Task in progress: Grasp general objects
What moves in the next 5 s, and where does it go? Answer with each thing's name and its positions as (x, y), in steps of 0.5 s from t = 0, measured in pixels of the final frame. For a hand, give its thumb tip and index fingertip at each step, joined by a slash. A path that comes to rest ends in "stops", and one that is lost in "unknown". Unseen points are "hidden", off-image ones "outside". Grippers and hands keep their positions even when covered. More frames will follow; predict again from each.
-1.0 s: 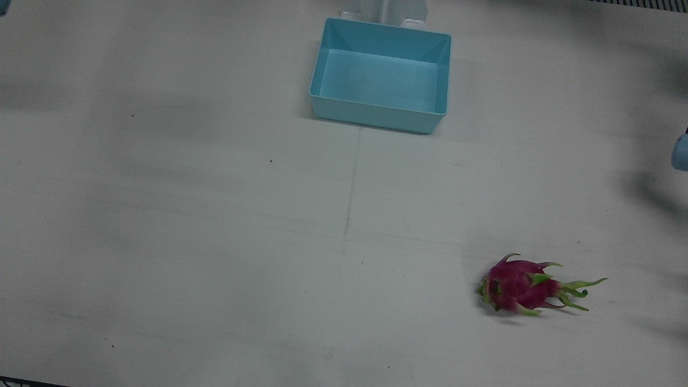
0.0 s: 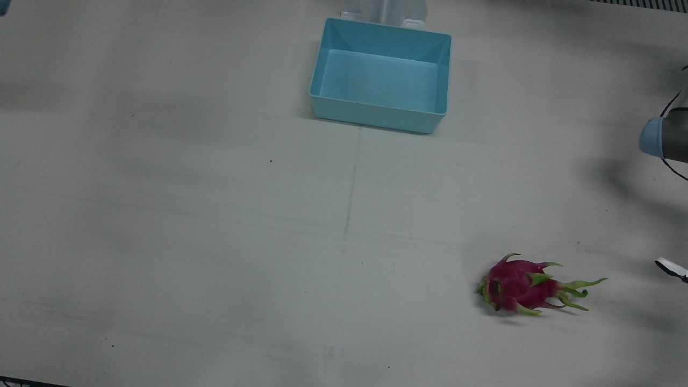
pink dragon fruit: (525, 286) (525, 286) (525, 286) (525, 286) (524, 286) (523, 284) (523, 283) (517, 272) (504, 258) (476, 238) (438, 188)
white five-fingered robot hand: (658, 261)/(687, 339) (669, 254)/(687, 333) (681, 248)/(687, 328) (621, 238)/(625, 320) (541, 232)/(546, 315) (527, 240)/(526, 318) (512, 248)/(507, 321) (508, 238)/(500, 305) (499, 224)/(486, 286) (476, 206)/(453, 264) (446, 160)/(409, 208)

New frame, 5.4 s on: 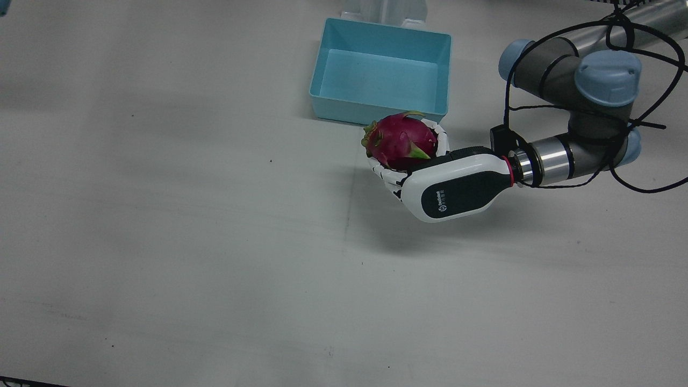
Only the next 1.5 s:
pink dragon fruit: (405, 144) (391, 102) (380, 67) (374, 41)
white five-fingered robot hand: (421, 120)/(371, 158) (410, 84)/(359, 110) (406, 52)/(350, 72) (413, 26)/(345, 48)

